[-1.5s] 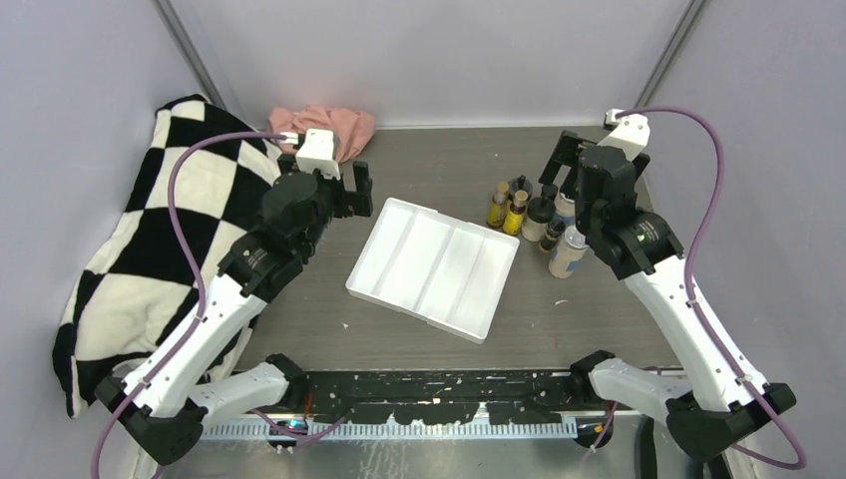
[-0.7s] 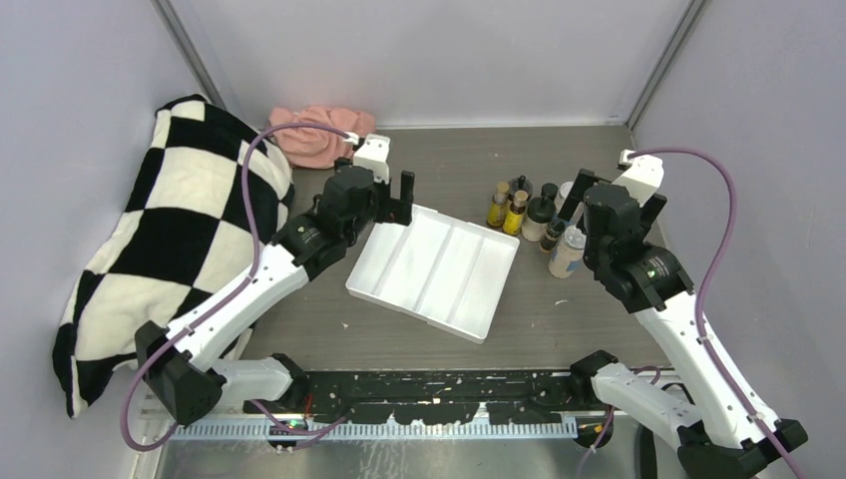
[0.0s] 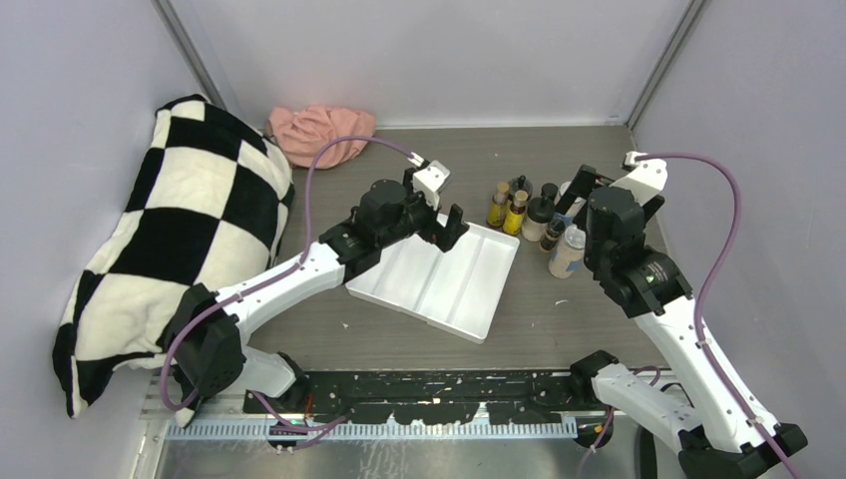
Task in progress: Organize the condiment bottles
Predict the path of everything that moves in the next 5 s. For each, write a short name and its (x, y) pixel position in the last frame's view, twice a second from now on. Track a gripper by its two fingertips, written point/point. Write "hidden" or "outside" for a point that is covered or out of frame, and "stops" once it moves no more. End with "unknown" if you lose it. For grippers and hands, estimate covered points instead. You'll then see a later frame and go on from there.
robot's left gripper: (440, 201)/(468, 226) (456, 200)/(481, 226) (469, 200)/(493, 224) (477, 187)/(501, 212) (476, 181)/(500, 204) (482, 173)/(504, 197) (488, 178)/(508, 201) (490, 179)/(510, 201) (489, 178)/(509, 198) (492, 177)/(510, 196) (496, 179)/(511, 195)
robot's right gripper: (572, 187)/(616, 205) (566, 168)/(608, 189) (571, 144)/(610, 167) (570, 127)/(607, 151) (568, 115)/(606, 137) (565, 111)/(604, 133) stops

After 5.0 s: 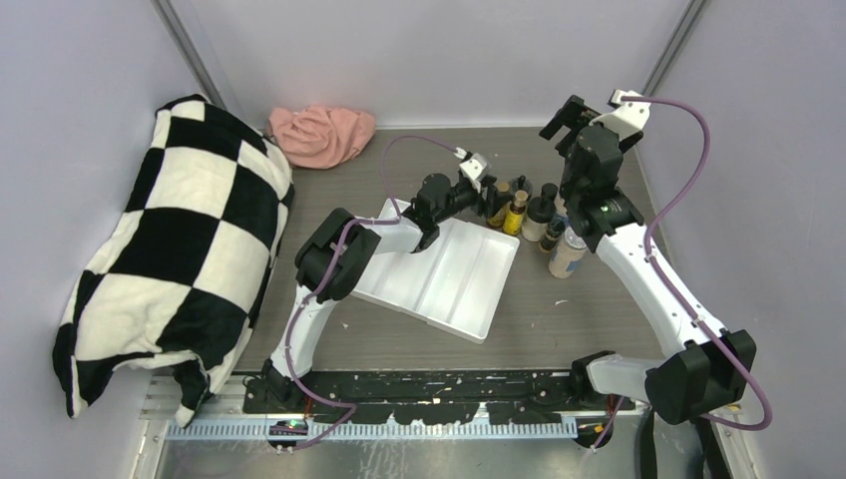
yellow bottle with tan cap: (497, 206) (496, 204) (494, 202) (486, 201) (476, 193) (463, 180) hidden hidden hidden hidden hidden
robot's left gripper: (497, 179)/(511, 194) (501, 184)/(507, 191) (499, 183)/(506, 190) (489, 182)/(497, 188) (479, 175)/(488, 182) (464, 153)/(473, 159) (443, 147)/(453, 153) (426, 165)/(436, 170) (406, 174)/(418, 178) (397, 173)/(409, 176) (386, 176)/(397, 177)
robot's right gripper: (562, 111)/(600, 131) (562, 111)/(600, 131) (561, 111)/(599, 131) (561, 112)/(599, 132) (561, 113)/(599, 133) (563, 115)/(600, 135) (562, 122)/(598, 142) (564, 127)/(600, 147) (562, 134)/(598, 154) stops

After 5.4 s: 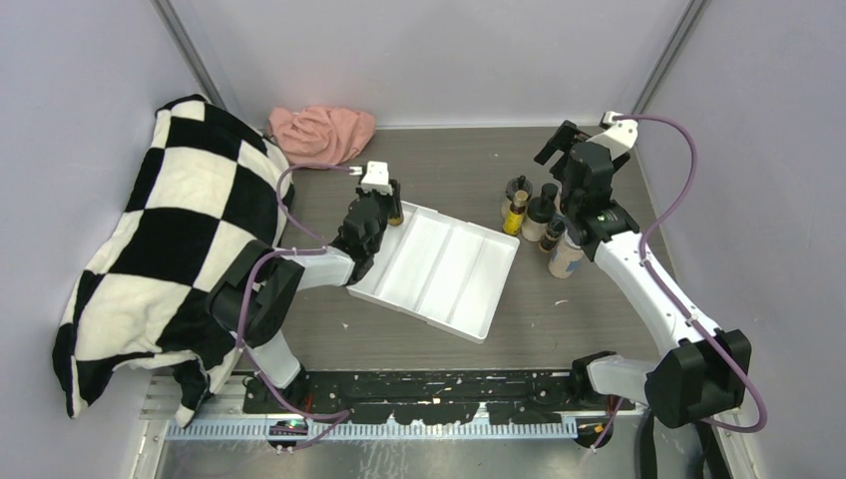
robot's left gripper: (386, 182)/(397, 183) (386, 188)/(397, 189) (386, 190)/(397, 191) (389, 193)/(403, 195) (384, 190)/(412, 196) (371, 175)/(406, 181) (417, 171)/(447, 190) (474, 199)/(498, 224) (492, 194)/(515, 220) (500, 194)/(522, 220) (508, 196)/(528, 220)
robot's right gripper: (552, 140)/(587, 159) (549, 142)/(584, 160) (549, 142)/(584, 160) (549, 141)/(584, 159) (548, 142)/(583, 160) (548, 143)/(583, 161) (577, 130)/(613, 151) (591, 118)/(626, 141) (581, 122)/(616, 143) (583, 112)/(618, 134) (585, 110)/(620, 131)

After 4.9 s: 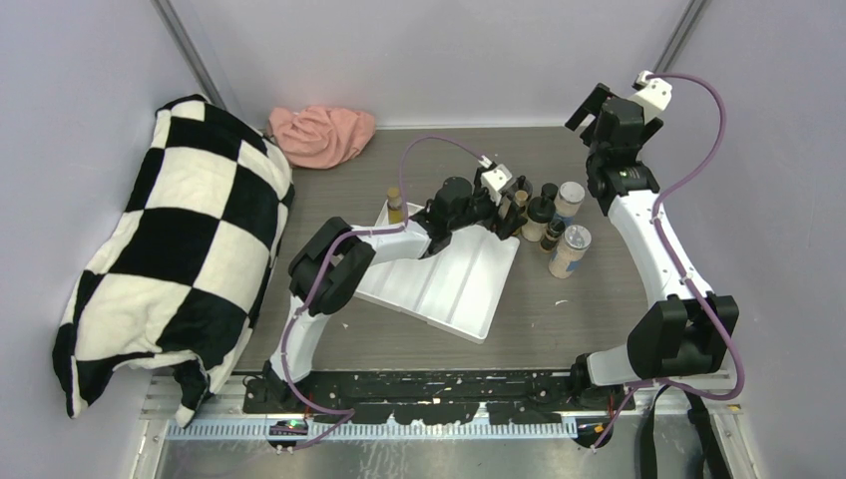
robot's left gripper: (507, 196)/(528, 220) (512, 192)/(532, 215) (512, 191)/(532, 212) (514, 193)/(533, 213) (517, 193)/(532, 208) (521, 195)/(529, 203) (522, 197)/(530, 205) (522, 199)/(530, 207) (520, 197)/(528, 205) stops

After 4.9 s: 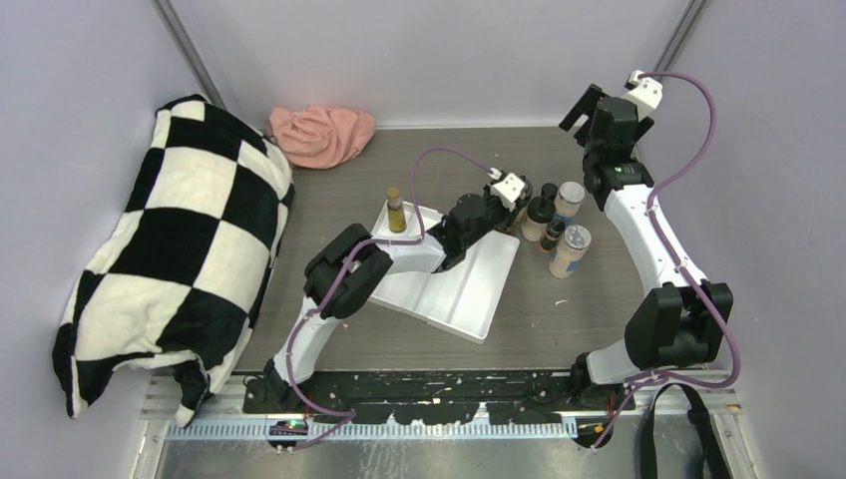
yellow bottle with tan cap: (517, 210) (513, 201) (506, 187) (468, 194) (426, 205) (403, 223) (384, 234) (379, 237) (375, 239) stops
robot's left gripper: (517, 193)/(526, 201) (516, 180)/(525, 187) (509, 162)/(519, 169) (475, 166)/(487, 172) (428, 181)/(440, 187) (400, 201)/(413, 205) (380, 208)/(393, 211) (371, 214)/(384, 215) (368, 218)/(381, 219) stops
robot's right gripper: (577, 112)/(611, 132) (580, 110)/(614, 130) (581, 108)/(615, 130) (581, 110)/(615, 132) (578, 115)/(611, 137) (576, 119)/(608, 141) (574, 117)/(606, 139) (572, 118)/(604, 140) (571, 119)/(602, 141) stops

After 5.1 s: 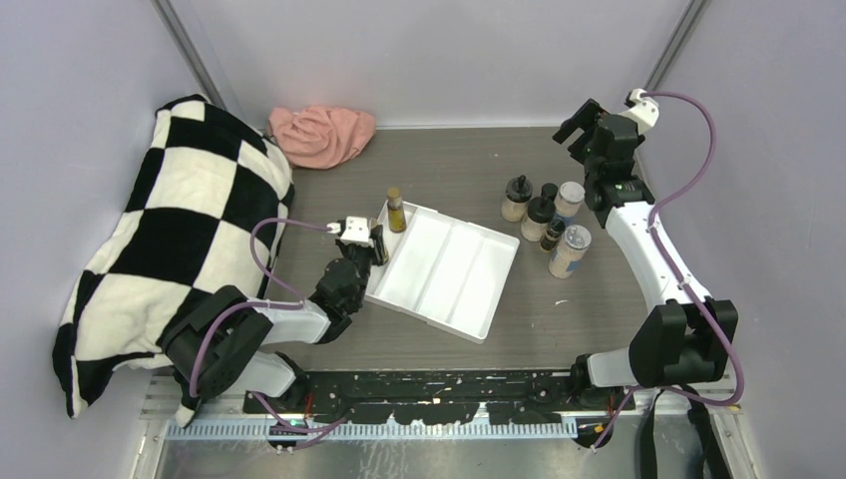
robot's left gripper: (368, 222)/(379, 223) (369, 225)/(380, 226) (368, 225)/(380, 226) (369, 224)/(380, 226) (365, 223)/(386, 225) (362, 223)/(391, 226) (348, 211)/(384, 213) (359, 172)/(401, 175) (437, 172)/(472, 192) (476, 170)/(501, 193) (502, 174)/(520, 197)
robot's right gripper: (566, 124)/(597, 145) (566, 124)/(596, 145) (566, 125)/(596, 146) (566, 125)/(596, 146) (566, 126)/(596, 146) (565, 126)/(596, 146) (565, 127)/(595, 147) (566, 132)/(598, 152) (581, 118)/(614, 140) (586, 115)/(619, 138) (594, 109)/(626, 133)

